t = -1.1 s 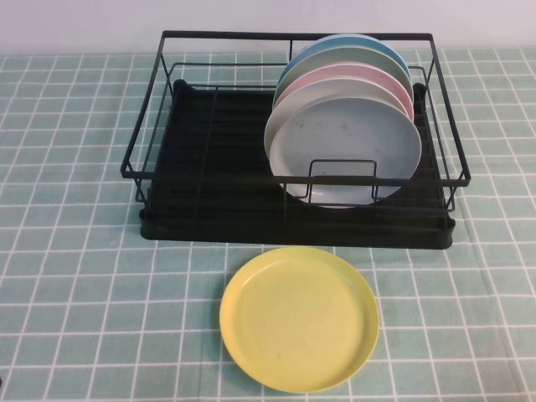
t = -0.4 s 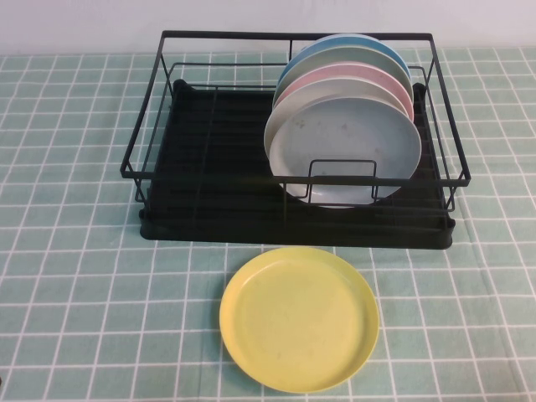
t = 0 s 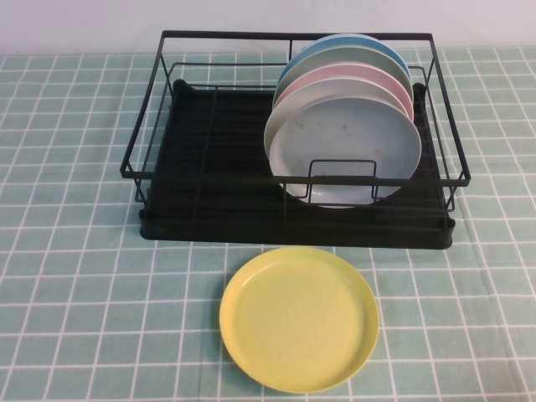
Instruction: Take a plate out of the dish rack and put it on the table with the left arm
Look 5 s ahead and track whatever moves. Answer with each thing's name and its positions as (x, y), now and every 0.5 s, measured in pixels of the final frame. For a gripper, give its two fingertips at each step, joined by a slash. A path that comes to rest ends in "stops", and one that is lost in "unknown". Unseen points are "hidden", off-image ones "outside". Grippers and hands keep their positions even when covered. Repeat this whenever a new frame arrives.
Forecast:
grey plate: (345, 152) (345, 152) (345, 152) (346, 152) (346, 152) (347, 152) (360, 67) (342, 128) (315, 226) (293, 304) (293, 304)
robot's left gripper: outside outside (87, 185)/(87, 185) (244, 93)/(255, 114) (311, 102)/(323, 123) (311, 106)/(323, 126) (314, 48)/(317, 52) (191, 143)/(195, 145) (223, 287)/(226, 287) (234, 293)/(237, 293) (237, 291)/(245, 293)

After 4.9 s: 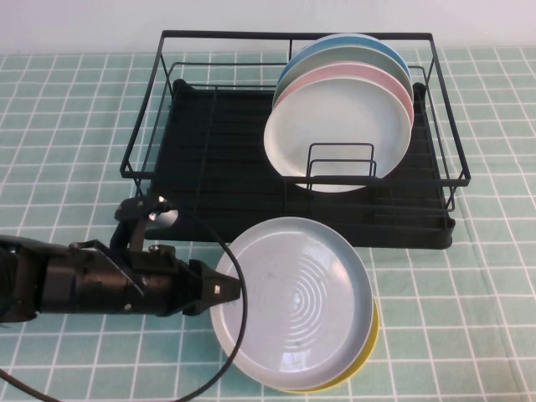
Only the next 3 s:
grey plate: (291, 303) (301, 306) (301, 315) stops
robot's left gripper: (233, 289)/(238, 289) (241, 287)/(260, 294) (210, 249)/(227, 261) (113, 215)/(113, 215) (86, 310)/(86, 311) (13, 346)/(13, 346) outside

